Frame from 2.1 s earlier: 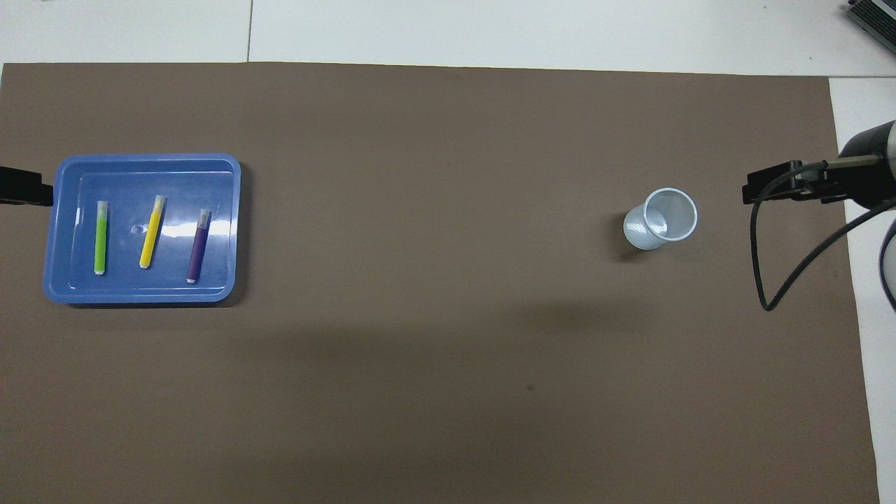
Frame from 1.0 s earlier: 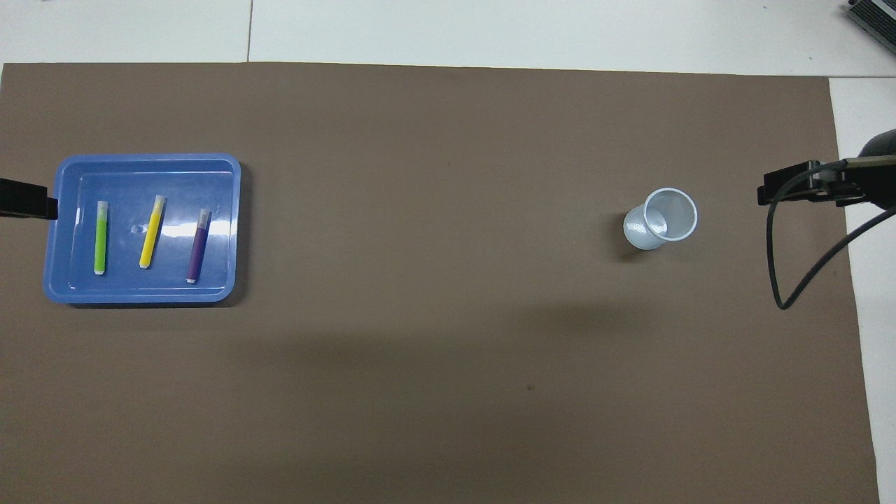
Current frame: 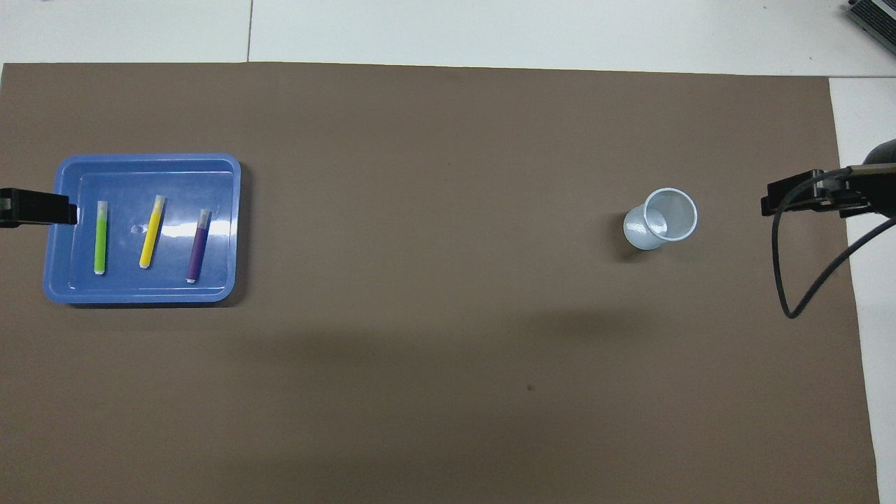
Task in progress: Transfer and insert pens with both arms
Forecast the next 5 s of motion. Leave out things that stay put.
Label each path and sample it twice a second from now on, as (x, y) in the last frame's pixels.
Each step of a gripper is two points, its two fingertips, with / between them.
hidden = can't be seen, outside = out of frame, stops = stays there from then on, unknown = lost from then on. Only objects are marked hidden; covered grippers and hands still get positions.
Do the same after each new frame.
robot's left gripper: (68, 213)/outside (87, 227)/(5, 229) (97, 226)/(19, 229) (108, 218)/(41, 227) (109, 223)/(39, 231) (106, 223)/(37, 231) (100, 202)/(29, 210) (114, 217)/(53, 218) (100, 221)/(38, 223) (130, 215)/(73, 224) (176, 208)/(127, 218)

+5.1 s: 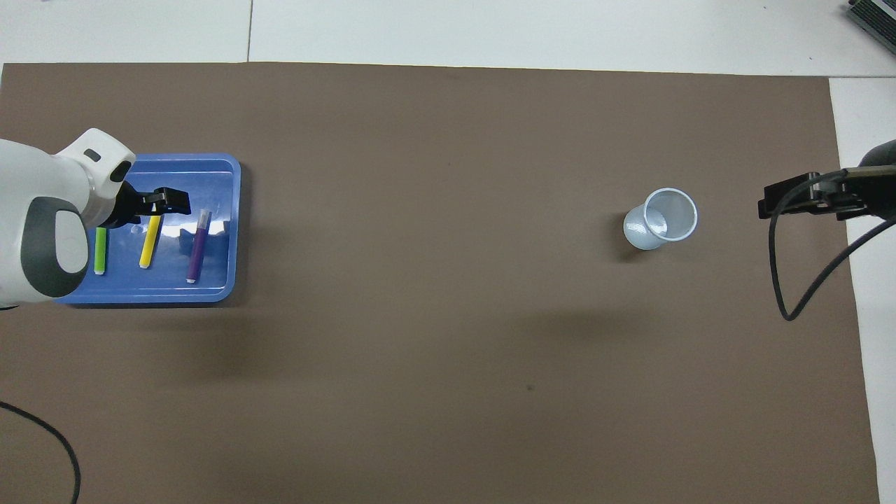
purple pen: (199, 246) (199, 246) (199, 246) (199, 246) (199, 246) (198, 246) (195, 244) (187, 236) (222, 232) (271, 237) (343, 245)
robot's left gripper: (184, 207)/(137, 216) (200, 215)/(158, 221) (202, 223)/(166, 224) (207, 232)/(173, 231) (209, 233)/(183, 231) (204, 232)/(189, 231) (200, 232)/(192, 232) (184, 219)/(176, 219) (224, 218)/(218, 224) (275, 226)/(270, 234) (363, 236)/(361, 245)
robot's right gripper: (838, 211)/(764, 209) (846, 217)/(772, 215) (861, 219)/(784, 216) (843, 225)/(768, 224) (811, 219)/(738, 221) (745, 216)/(677, 222) (707, 207)/(645, 209) (634, 206)/(574, 199) (577, 219)/(525, 193) (510, 230)/(466, 194) (493, 234)/(453, 202)

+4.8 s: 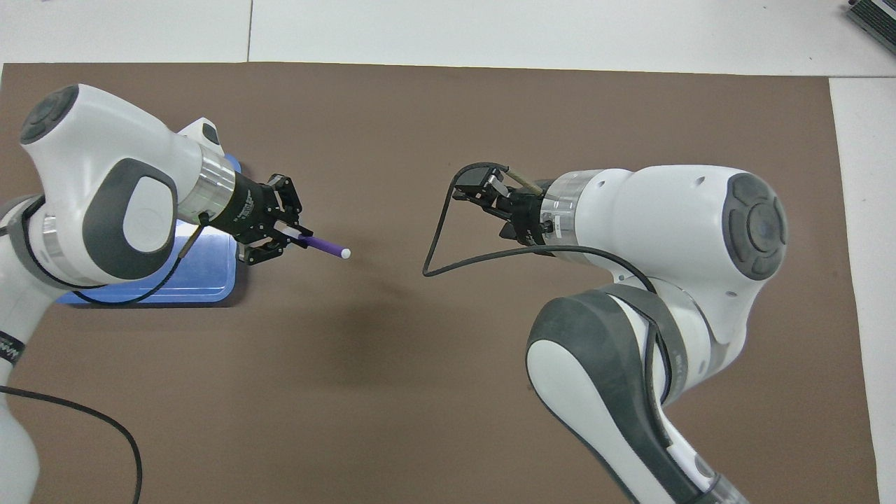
purple pen: (312, 242) (378, 242) (410, 227) (406, 221) stops
robot's left gripper: (335, 239)/(332, 248) (376, 224)/(376, 234) (408, 224)/(408, 234) (408, 233)/(408, 234) (404, 242)/(404, 243) (353, 234)/(348, 257) (278, 223)/(255, 255) (233, 211)/(194, 226) (214, 196)/(166, 198) (173, 177)/(126, 180) (173, 179)/(131, 172)
robot's right gripper: (500, 230)/(458, 196) (480, 240)/(443, 212) (479, 237)/(443, 211) (481, 227)/(446, 199) (483, 224)/(446, 198) (523, 203)/(484, 201) (491, 196)/(458, 211) (456, 199)/(427, 217) (445, 205)/(417, 222) (440, 213)/(412, 230) (429, 220)/(406, 235)

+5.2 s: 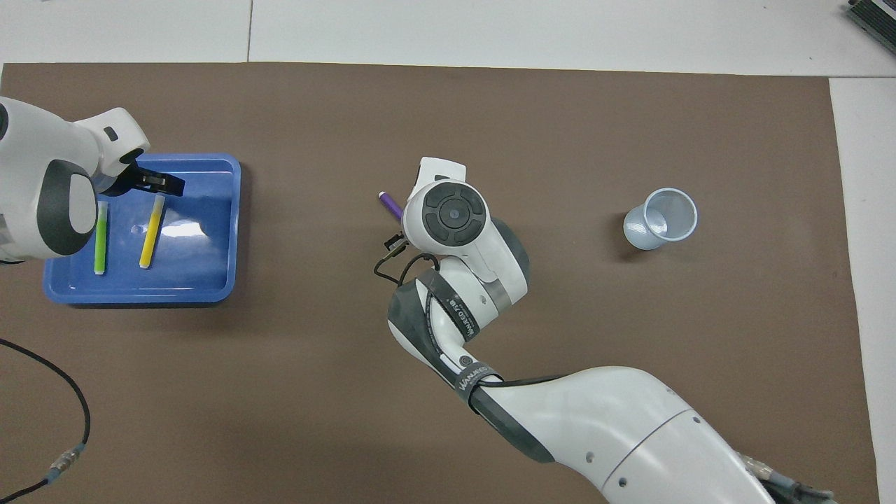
purple pen: (405, 220) (404, 220) (403, 220) (442, 199) (524, 179) (623, 167) (732, 155) (700, 181) (693, 197) (689, 207) (680, 207)
yellow pen: (151, 231) (151, 231) (151, 231) (156, 235) (172, 240) (198, 249) (305, 260) (360, 263) (373, 258) (387, 258) (389, 258)
robot's left gripper: (177, 189)/(135, 182) (168, 210)/(128, 205) (165, 217)/(150, 215) (166, 226)/(158, 225) (166, 210)/(157, 210) (214, 237)/(206, 241) (296, 247)/(290, 255) (354, 256)/(350, 266) (369, 249)/(366, 259) (382, 252)/(380, 261) (382, 251)/(379, 261)
robot's right gripper: (428, 221)/(408, 234) (423, 228)/(406, 241) (417, 228)/(410, 233) (447, 208)/(440, 214) (544, 184)/(537, 190) (659, 175)/(652, 182) (766, 159)/(760, 169) (734, 173)/(732, 183) (724, 193)/(724, 203) (715, 201)/(715, 210) (712, 186)/(712, 219)

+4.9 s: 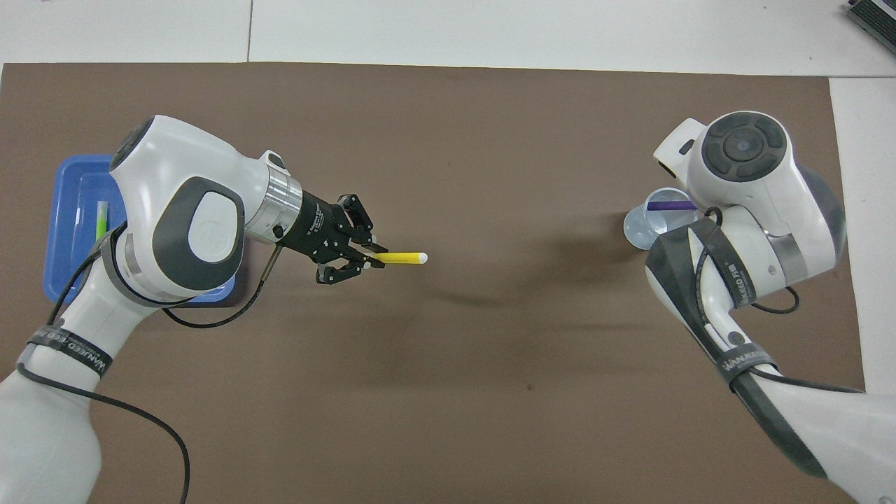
yellow pen: (389, 258) (389, 258) (390, 256) (398, 255) (407, 251) (418, 244) (424, 236) (427, 235) (429, 233) stops
robot's left gripper: (382, 251)/(379, 261) (381, 251)/(379, 261) (382, 250)/(380, 260) (390, 250)/(388, 260) (395, 246)/(393, 256) (406, 239)/(406, 249) (409, 231)/(409, 242) (415, 230)/(415, 241) (418, 228)/(418, 239) (416, 227)/(417, 237) (411, 217)/(412, 250)
robot's right gripper: (711, 189)/(712, 217) (709, 171)/(698, 227) (647, 193)/(601, 227) (601, 191)/(552, 188) (523, 195)/(484, 175) (488, 212)/(454, 187) (478, 231)/(446, 206) (466, 233)/(434, 208) (457, 232)/(432, 213) (448, 229)/(438, 221) (458, 234)/(448, 228)

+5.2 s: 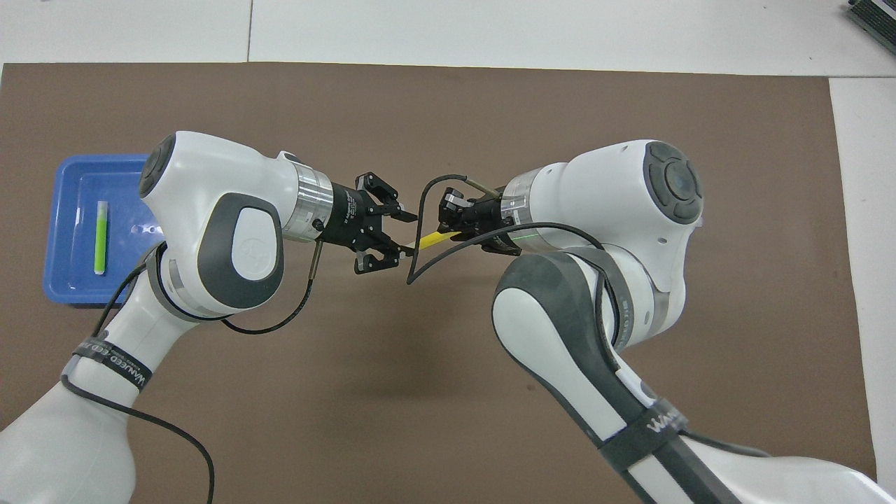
yellow pen: (435, 238) (577, 219) (671, 201) (693, 191) (677, 198) (658, 210) (658, 210) (658, 210) (658, 210) (658, 210) hidden
robot's left gripper: (408, 209)/(409, 257) (386, 246)/(373, 300) (365, 240)/(349, 294) (337, 243)/(313, 291) (249, 229)/(203, 253) (208, 214)/(154, 221) (151, 202)/(100, 205) (131, 212)/(84, 214) (123, 218)/(79, 217) (122, 222)/(93, 221) (116, 226)/(93, 225)
robot's right gripper: (481, 231)/(470, 225) (591, 208)/(579, 207) (696, 183)/(683, 188) (708, 175)/(696, 180) (685, 190)/(674, 195) (695, 198)/(662, 211) (716, 195)/(660, 218) (736, 192)/(676, 216) (747, 204)/(687, 226) (689, 230)/(630, 221) (611, 226)/(558, 196)

